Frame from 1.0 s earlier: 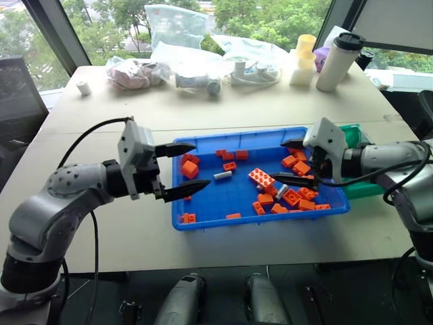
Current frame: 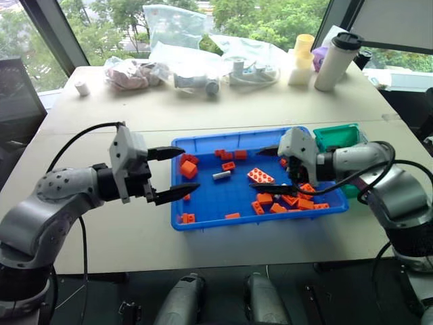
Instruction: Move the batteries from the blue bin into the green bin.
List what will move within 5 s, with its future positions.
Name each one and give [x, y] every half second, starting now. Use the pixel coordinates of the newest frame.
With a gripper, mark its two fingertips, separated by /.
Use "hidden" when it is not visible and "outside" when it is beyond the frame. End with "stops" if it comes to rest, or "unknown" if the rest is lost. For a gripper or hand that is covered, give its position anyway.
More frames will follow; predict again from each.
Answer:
silver battery: [222, 175] [221, 176] [217, 177] [246, 139] [346, 128] [342, 150] hidden hidden hidden hidden hidden
long orange brick: [260, 177] [259, 178] [256, 178] [259, 178] [257, 178] [257, 178] [257, 178] [257, 178] [254, 174] [232, 179] [211, 191]
small orange brick: [229, 166] [229, 166] hidden [242, 160] stops
left gripper: [185, 150]/[201, 184] [172, 143]/[189, 176] [170, 145]/[189, 177] [177, 141]/[196, 173] [202, 145]/[216, 179] [206, 144]/[219, 178] [205, 144]/[218, 177] [201, 147]/[214, 180] [200, 146]/[214, 179] stops
right gripper: [256, 152]/[248, 185] [222, 160]/[222, 189] [212, 172]/[214, 194] [237, 137]/[239, 142] [338, 125]/[339, 131] [350, 129]/[327, 146] [265, 158]/[252, 185] [265, 167]/[250, 189] [260, 171]/[255, 180] [257, 164]/[247, 178] [259, 162]/[246, 181]

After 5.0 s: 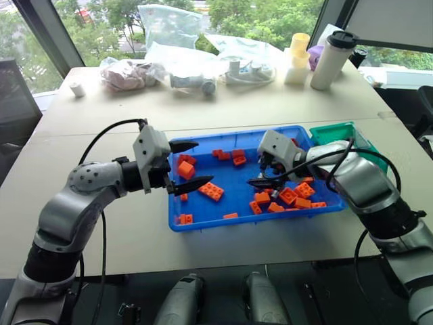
silver battery: [259, 180] [258, 182] [256, 179] [287, 154] [330, 162] hidden hidden hidden hidden [348, 166] [345, 164]
silver battery: [277, 191] hidden hidden [281, 190] [281, 190] [282, 191] [282, 191] [282, 191] [282, 190] [279, 161] [342, 148]
small orange brick: [268, 188] [268, 186] [267, 185] [270, 186] [270, 186] [271, 187] [271, 187] [271, 187] [270, 185] [259, 170] [254, 166]
square orange brick: [262, 198] [264, 199] [268, 200] stops
square orange brick: [288, 196] [290, 197] [290, 197] [291, 196] [291, 196] [292, 197] [292, 197] [292, 196] hidden [298, 194] [295, 193]
left gripper: [199, 144]/[214, 177] [200, 144]/[215, 177] [200, 144]/[215, 177] [202, 143]/[216, 176] [203, 141]/[217, 174] [204, 140]/[218, 173] [204, 140]/[218, 173] [203, 141]/[219, 173] [202, 140]/[219, 173] [202, 139]/[219, 172] [205, 136]/[221, 169]
right gripper: [259, 162]/[246, 181] [260, 171]/[249, 192] [258, 173]/[250, 188] [291, 142]/[279, 157] [339, 134]/[319, 151] [318, 153]/[302, 177] [290, 169]/[282, 195] [286, 175]/[282, 201] [282, 179]/[278, 196] [283, 157]/[279, 166] [348, 146]/[343, 154]

